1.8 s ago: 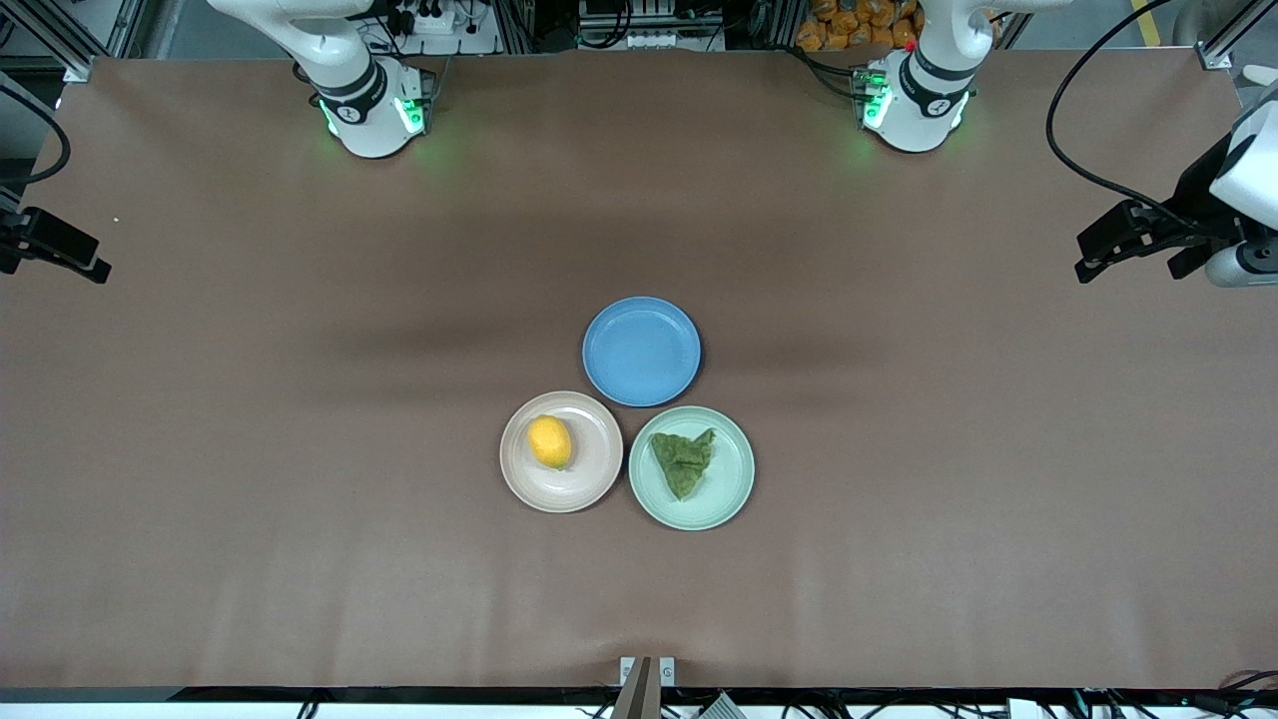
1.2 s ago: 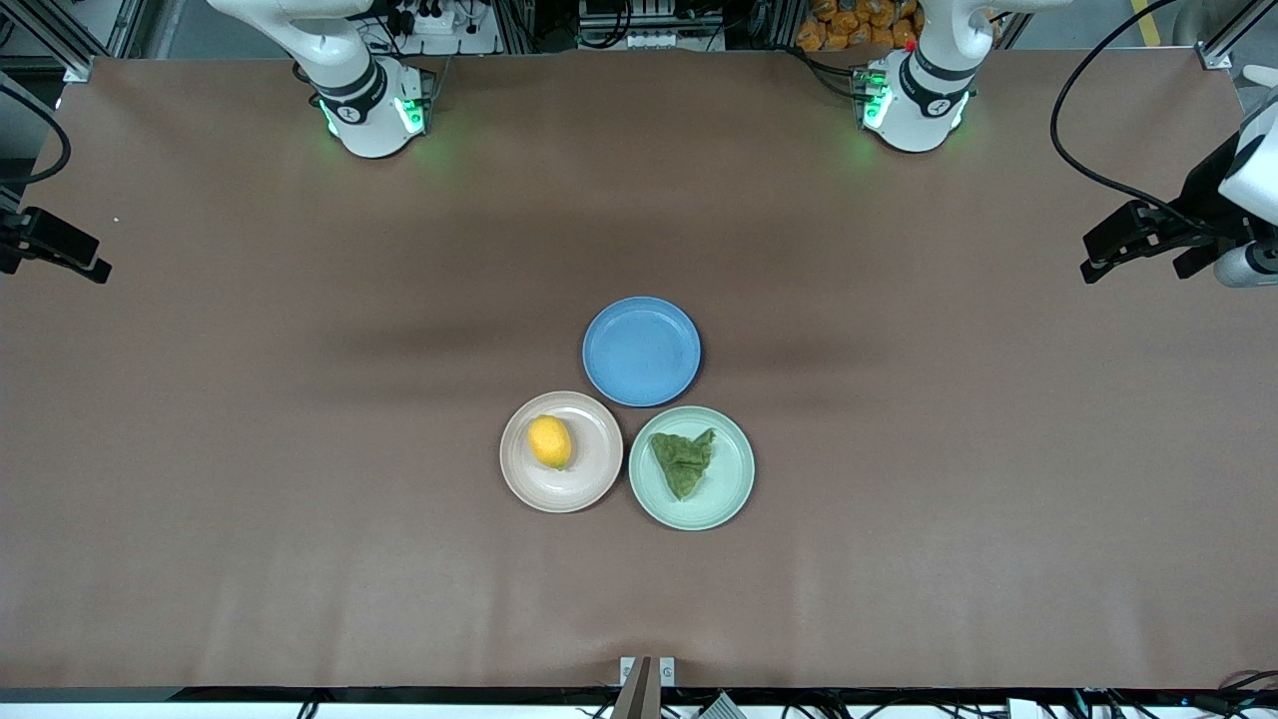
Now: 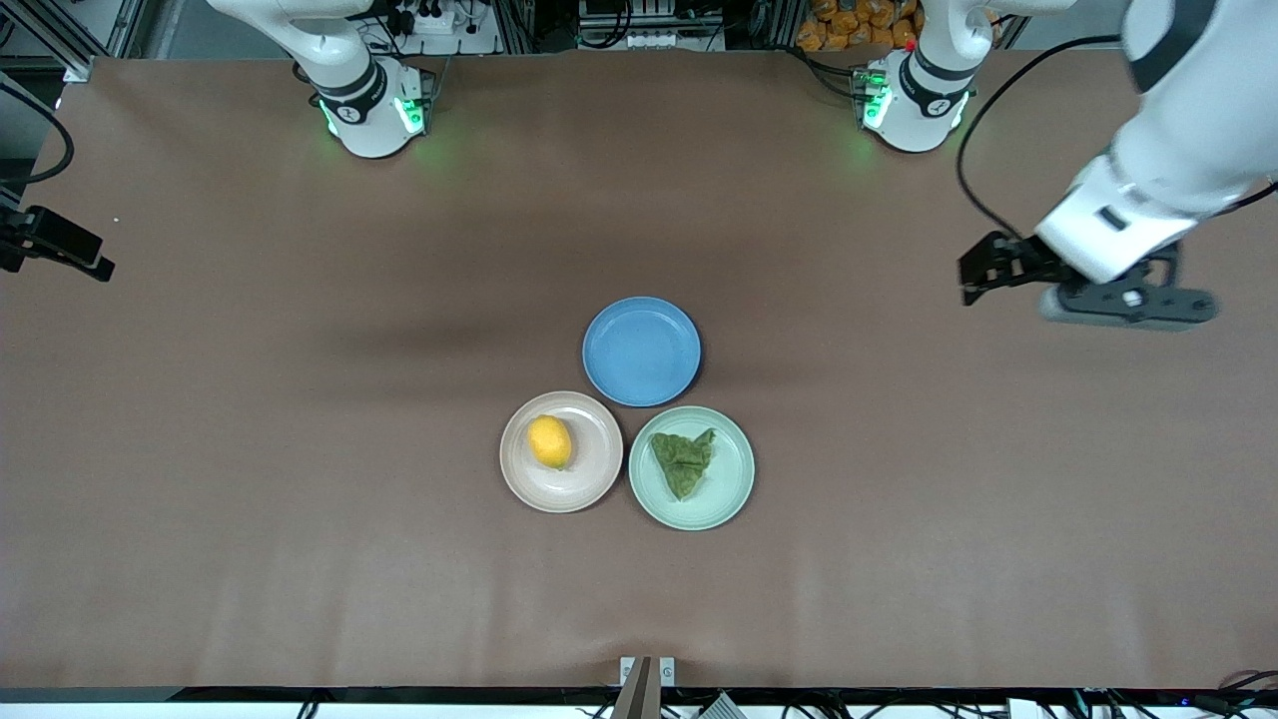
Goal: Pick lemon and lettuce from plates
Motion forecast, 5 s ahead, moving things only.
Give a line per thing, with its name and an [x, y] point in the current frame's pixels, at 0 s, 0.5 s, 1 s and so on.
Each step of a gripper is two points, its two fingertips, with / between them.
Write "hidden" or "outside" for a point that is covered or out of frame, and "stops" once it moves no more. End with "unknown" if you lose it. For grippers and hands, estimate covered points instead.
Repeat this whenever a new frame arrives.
robot's left gripper: [967, 300]/[1048, 307] [849, 338]/[923, 355] [755, 376]/[819, 398] [707, 410]/[765, 434] [676, 443]/[732, 462] [648, 443]/[697, 459] [655, 448]/[699, 462] [651, 457]/[694, 470] [660, 463]/[694, 473] [675, 471]/[682, 474] [676, 473]/[678, 474]
robot's right gripper: [25, 265]/[108, 273] [64, 263]/[145, 274] [122, 270]/[199, 278] [200, 287]/[277, 288] [281, 337]/[354, 336] [352, 365]/[419, 366] [419, 386]/[481, 390] [451, 396]/[511, 404] [477, 399]/[536, 406] [509, 413]/[565, 420] [513, 429]/[567, 436]

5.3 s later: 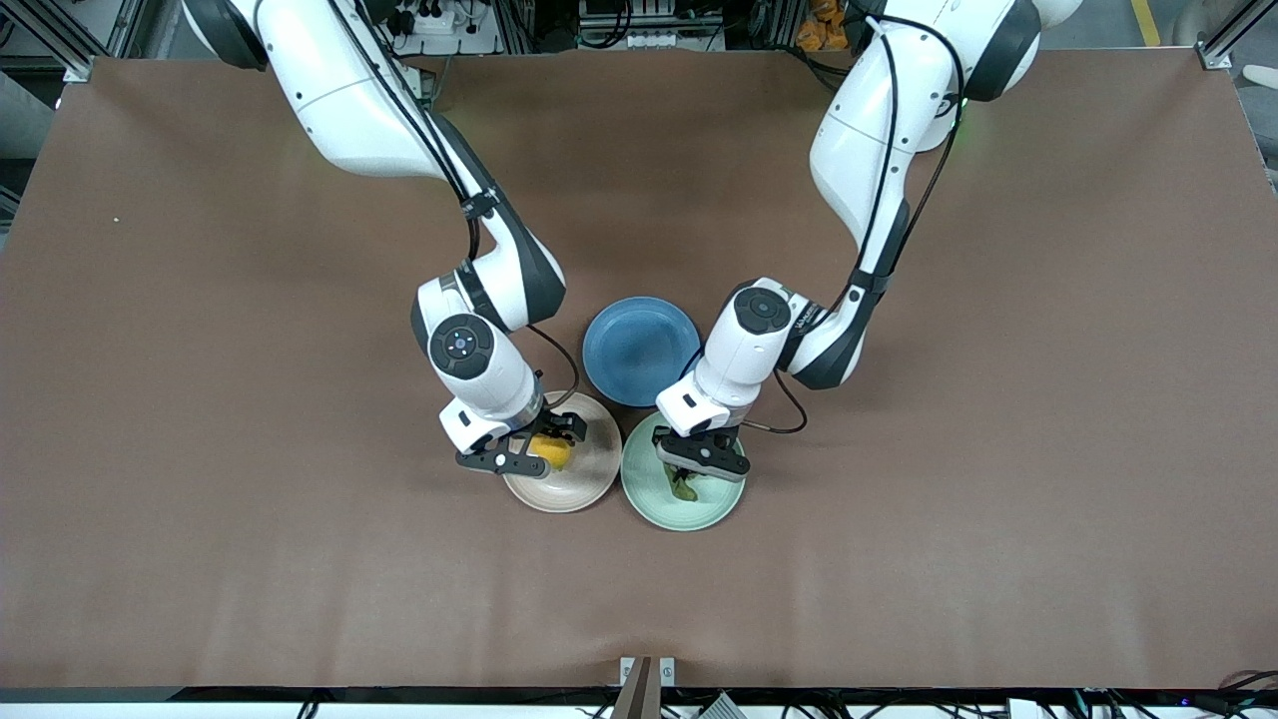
yellow lemon: [549, 447] [549, 449] [549, 449] [549, 449] [543, 454] [518, 464] [451, 464] [376, 463] [303, 459] [232, 449] [186, 434]
green lettuce leaf: [681, 471] [686, 476] [717, 482] [809, 484] [900, 477] [960, 474] [948, 469] [924, 465] [908, 461] stops
robot's left gripper: [675, 479]/[677, 480] [675, 485]/[677, 486] [700, 483]/[703, 483] [800, 486]/[803, 487] [893, 478]/[896, 478] [958, 471]/[961, 471] [933, 463]/[936, 463] [919, 460]/[932, 463] [916, 470]/[973, 483] [972, 465]/[1042, 478] [1014, 414]/[1091, 422]
robot's right gripper: [517, 434]/[570, 440] [525, 435]/[577, 442] [529, 440]/[579, 447] [532, 442]/[576, 448] [533, 447]/[568, 452] [502, 452]/[539, 458] [448, 459]/[487, 464] [382, 460]/[424, 464] [293, 447]/[337, 453] [226, 443]/[271, 449] [179, 424]/[224, 431]

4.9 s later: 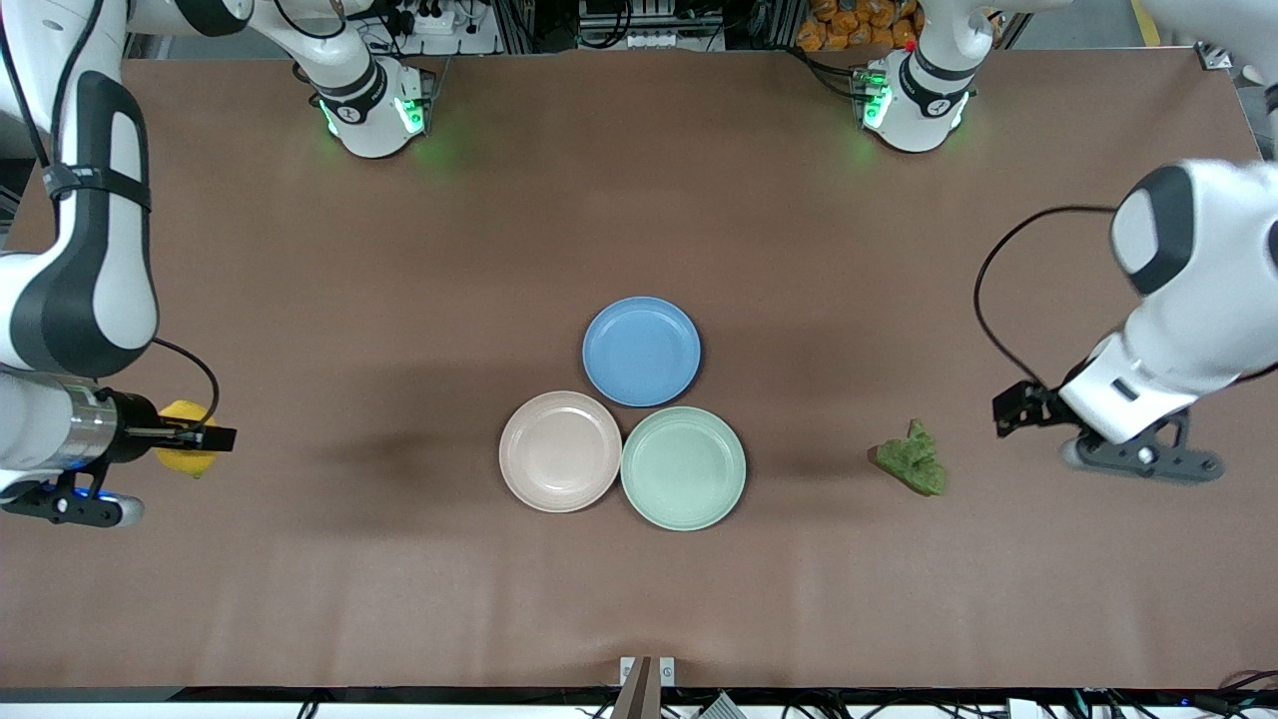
yellow lemon: [186, 439] [187, 419] [188, 398] [209, 401] [234, 410] [250, 414] [266, 421] [266, 433] [263, 434] [260, 429] [256, 424]
robot's left gripper: [1004, 431]/[1079, 441] [1059, 368]/[1142, 372] [1098, 341]/[1185, 343] [1109, 341]/[1196, 341] [1106, 340]/[1193, 341] [1104, 339]/[1191, 341] [1101, 339]/[1188, 341] [1100, 338]/[1186, 341] [1103, 338]/[1189, 340] [1097, 327]/[1182, 329] [1104, 297]/[1193, 301]
robot's right gripper: [185, 430]/[229, 437] [155, 401]/[198, 408] [184, 388]/[224, 395] [208, 397]/[246, 403] [231, 403]/[266, 409] [243, 409]/[278, 414] [239, 407]/[286, 415] [237, 407]/[287, 415] [237, 407]/[288, 415] [236, 408]/[286, 416] [199, 399]/[253, 408]

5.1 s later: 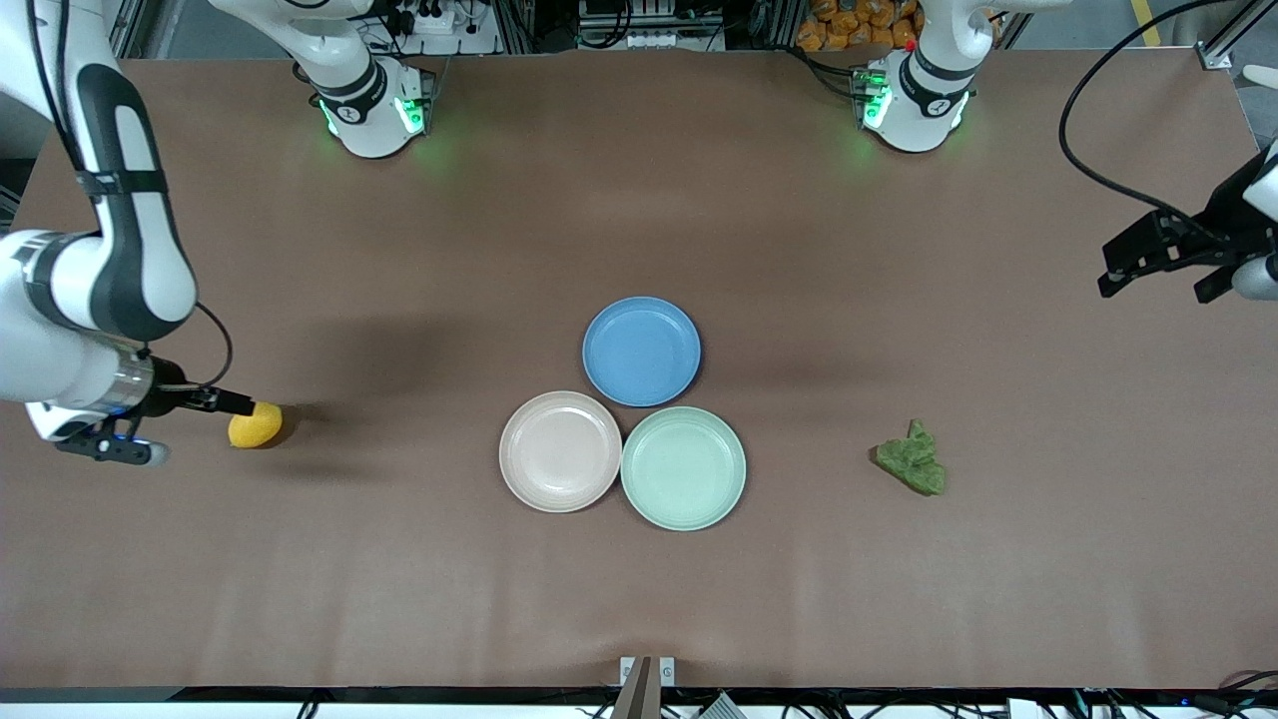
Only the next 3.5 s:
robot's left gripper: [1106, 292]/[1194, 296] [1098, 282]/[1186, 287] [1100, 274]/[1188, 279] [1107, 269]/[1196, 274] [1105, 267]/[1193, 272] [1104, 264]/[1192, 268] stops
robot's right gripper: [193, 399]/[247, 409] [155, 388]/[213, 398] [123, 369]/[185, 381] [74, 330]/[141, 344] [42, 297]/[115, 312] [57, 291]/[133, 304] [51, 286]/[129, 299] [46, 285]/[125, 299]

